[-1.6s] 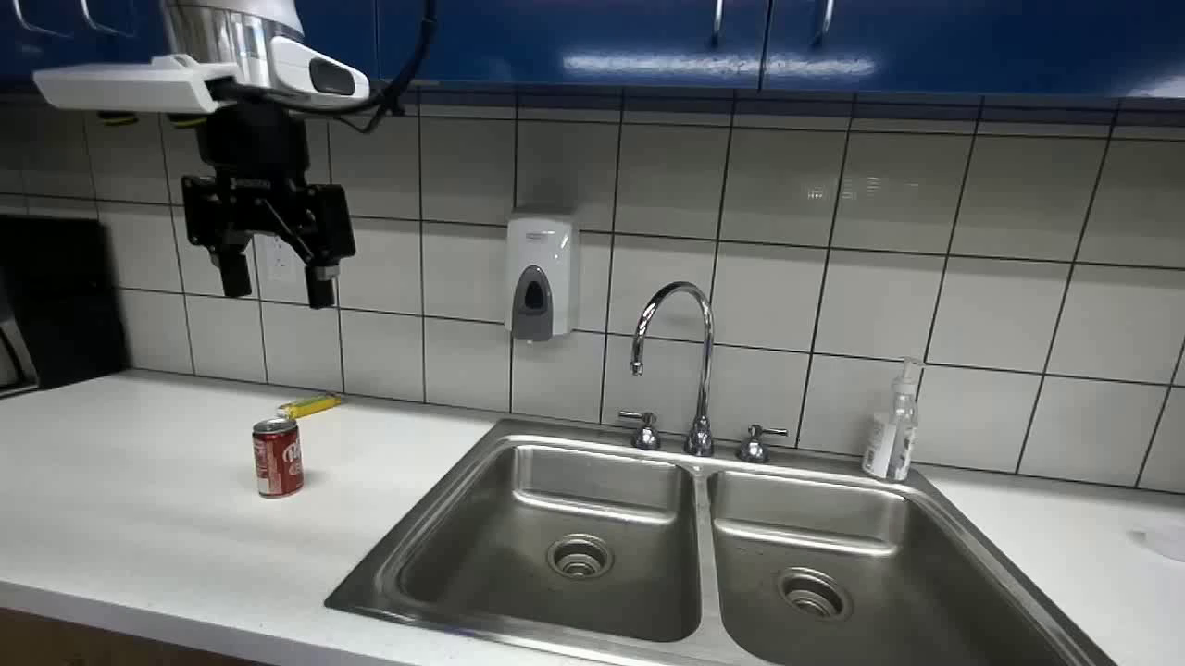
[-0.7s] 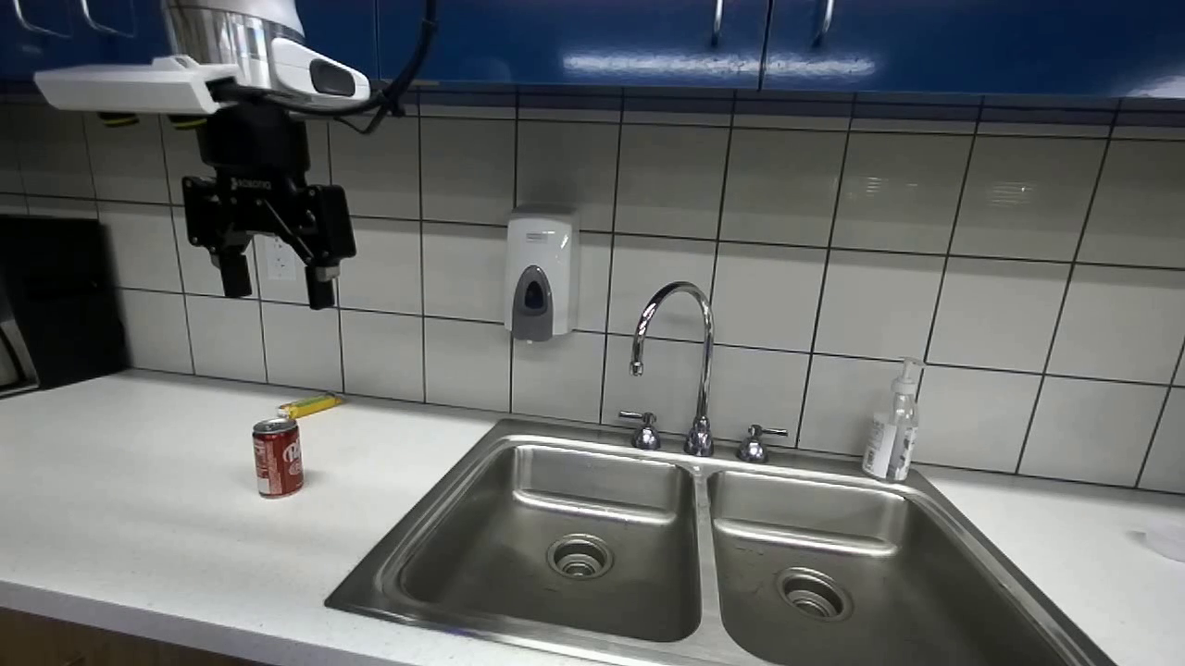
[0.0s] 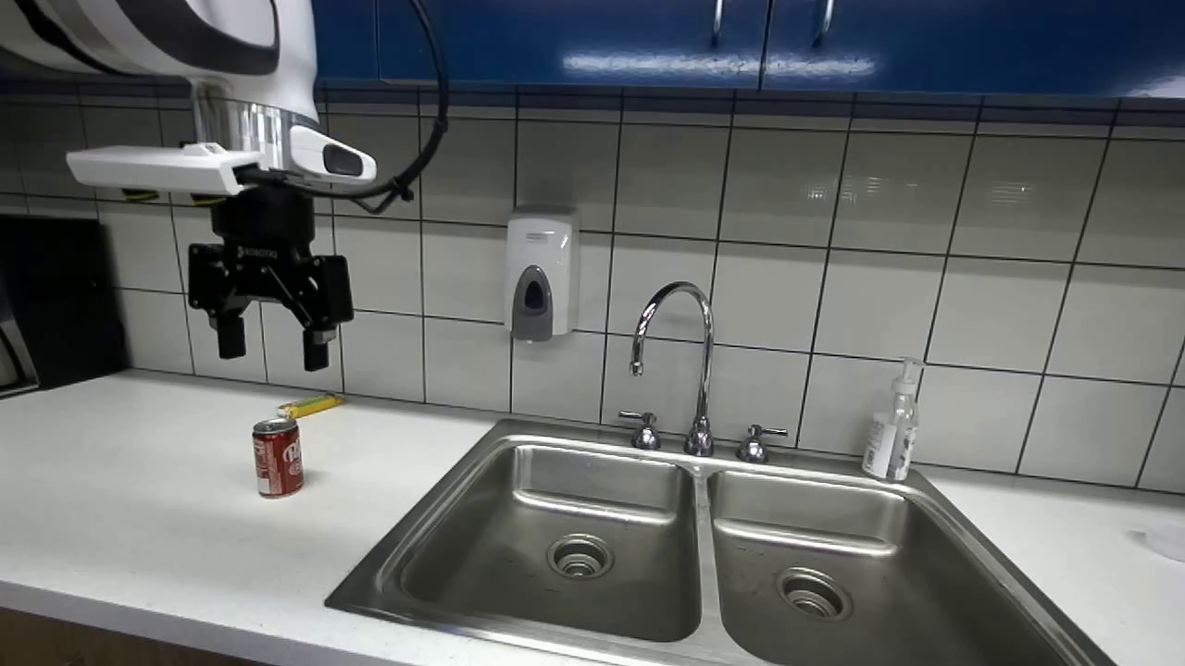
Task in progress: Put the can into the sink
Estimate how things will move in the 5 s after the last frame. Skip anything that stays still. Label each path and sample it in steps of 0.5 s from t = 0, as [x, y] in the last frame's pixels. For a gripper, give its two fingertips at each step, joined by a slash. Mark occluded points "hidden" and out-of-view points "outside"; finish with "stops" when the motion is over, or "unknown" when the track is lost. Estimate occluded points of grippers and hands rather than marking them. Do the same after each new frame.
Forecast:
gripper: [318, 366]/[236, 357] [333, 412]/[253, 406] [342, 415]/[266, 413] [334, 412]/[263, 408] [321, 416]/[252, 414] [308, 426]/[240, 424] [303, 440]/[236, 438] [304, 445]/[237, 443] stops

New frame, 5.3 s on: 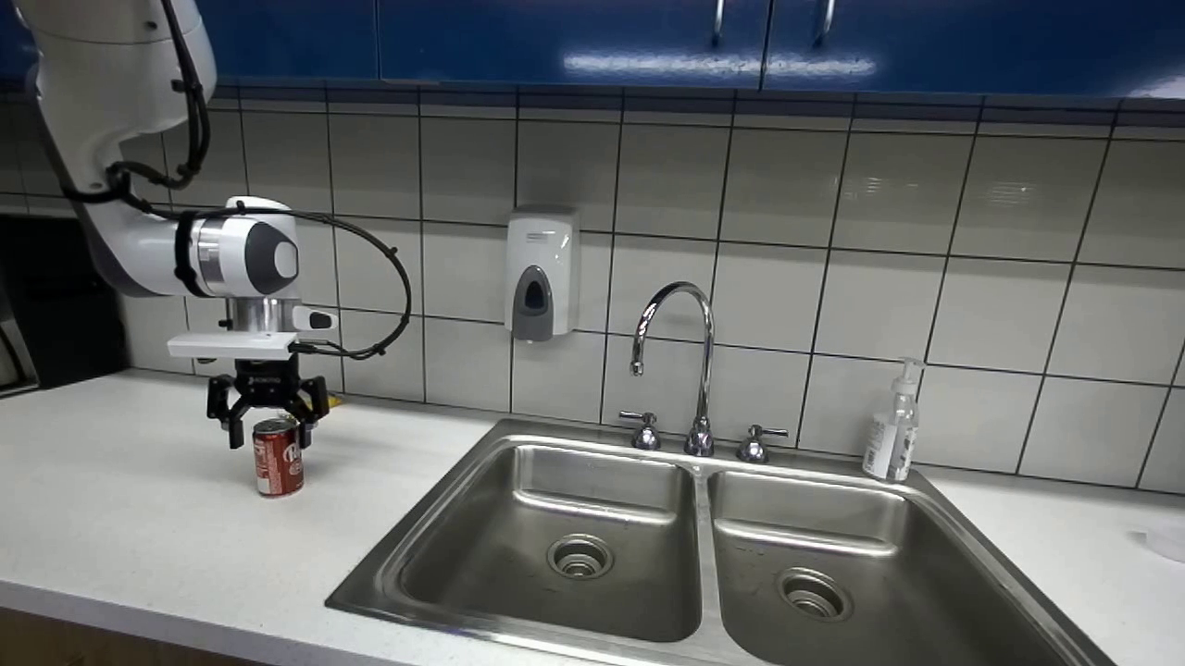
red soda can: [278, 457] [281, 457] [287, 455] [334, 433] [386, 449] [450, 479] [504, 518] [530, 554] [544, 583] [537, 566] [535, 568]
gripper: [303, 446]/[239, 448] [299, 452]/[256, 453] [305, 447]/[264, 448] [350, 429]/[310, 429] [401, 446]/[362, 443] [469, 477]/[430, 470] [525, 515]/[484, 507] [550, 558]/[510, 549] [564, 584]/[525, 575] [556, 566]/[518, 558] [554, 567]/[517, 559]

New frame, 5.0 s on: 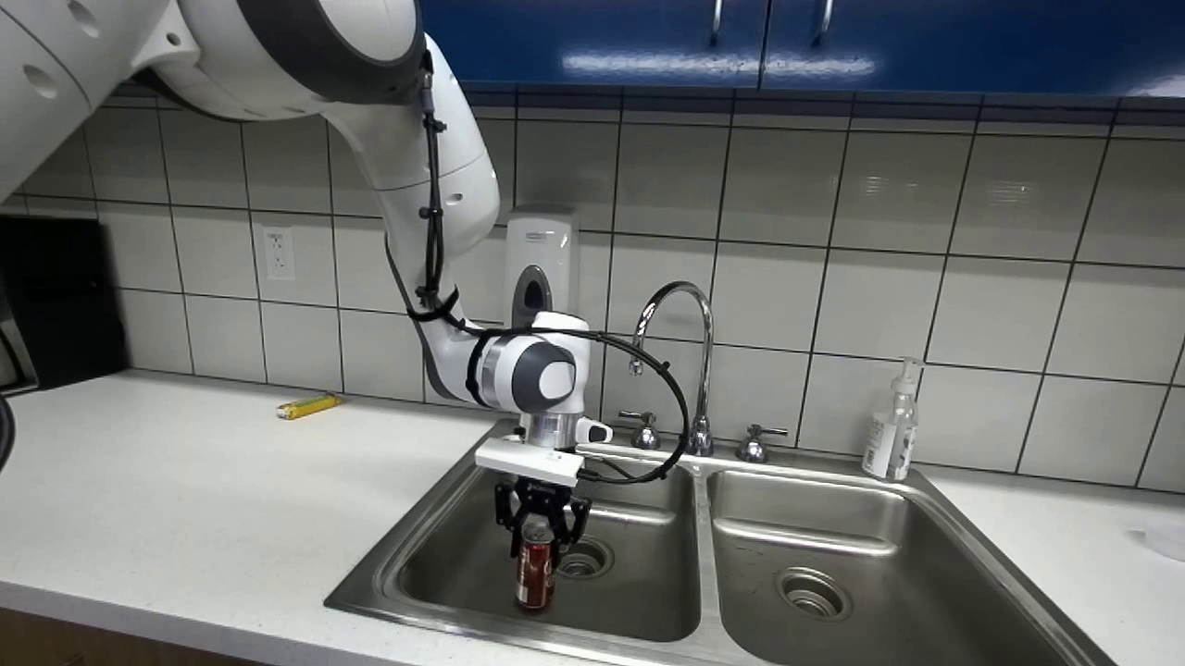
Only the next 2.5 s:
gripper: [554, 567]/[517, 559] [556, 571]/[514, 561] [558, 563]/[502, 549] [541, 490]/[483, 481] [465, 446]/[405, 442] [382, 458]/[322, 450]

